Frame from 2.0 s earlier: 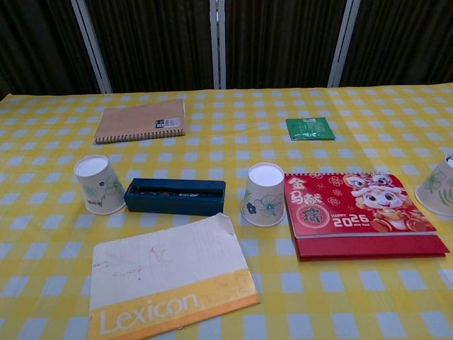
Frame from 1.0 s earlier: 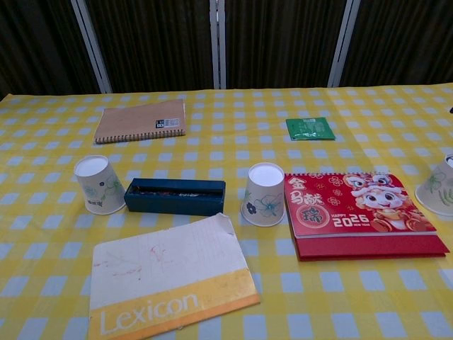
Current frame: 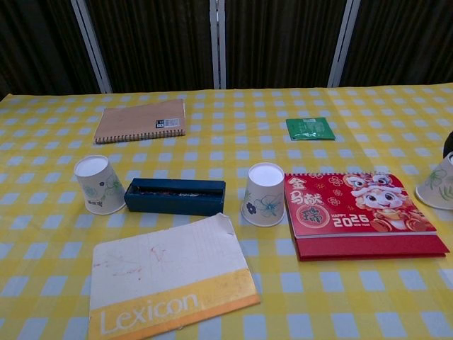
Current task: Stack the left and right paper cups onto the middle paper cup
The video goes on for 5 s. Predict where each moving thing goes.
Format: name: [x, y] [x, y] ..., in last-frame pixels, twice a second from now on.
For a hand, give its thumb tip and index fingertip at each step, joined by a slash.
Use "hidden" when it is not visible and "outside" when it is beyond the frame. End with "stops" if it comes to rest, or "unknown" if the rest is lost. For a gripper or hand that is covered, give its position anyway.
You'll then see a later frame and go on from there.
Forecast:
white paper cup with fern print: [444, 180] [422, 144] [335, 113] [298, 142] [277, 152] [267, 176] [265, 188] stops
white paper cup with flower print: [100, 185] [100, 185] [100, 185] [100, 185] [100, 185] [100, 185] [100, 185] [100, 185] [100, 185] [100, 185] [103, 172]
left robot hand: outside outside outside outside outside outside outside outside [12, 175]/[69, 92] [69, 184]/[113, 137] [87, 174]/[119, 141]
right robot hand: [452, 178]/[444, 157] [450, 144]/[418, 120] [362, 109]/[330, 79] [319, 138]/[288, 112] [296, 149]/[267, 124] [288, 149]/[244, 103] [328, 138]/[272, 74] outside outside outside outside

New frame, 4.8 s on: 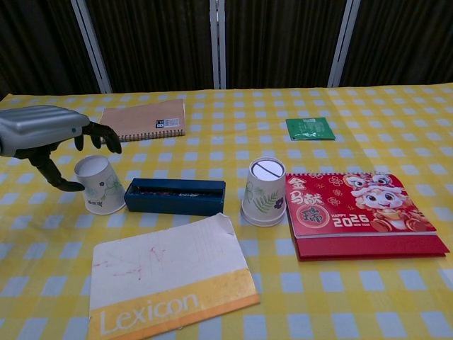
white paper cup with flower print: [100, 185] [107, 153] [161, 128] [245, 127] [260, 142] [259, 150] [256, 159] [256, 159] [258, 161] [264, 173] [267, 183]
left robot hand: [84, 188]/[119, 152] [93, 154]/[120, 124] [149, 127]/[173, 100] [236, 125]/[265, 98] [254, 140]/[283, 116] [253, 147]/[289, 113] [246, 145]/[314, 78] [235, 118]/[278, 91] [237, 121]/[277, 110] [256, 132]/[297, 122] [262, 148]/[303, 139]

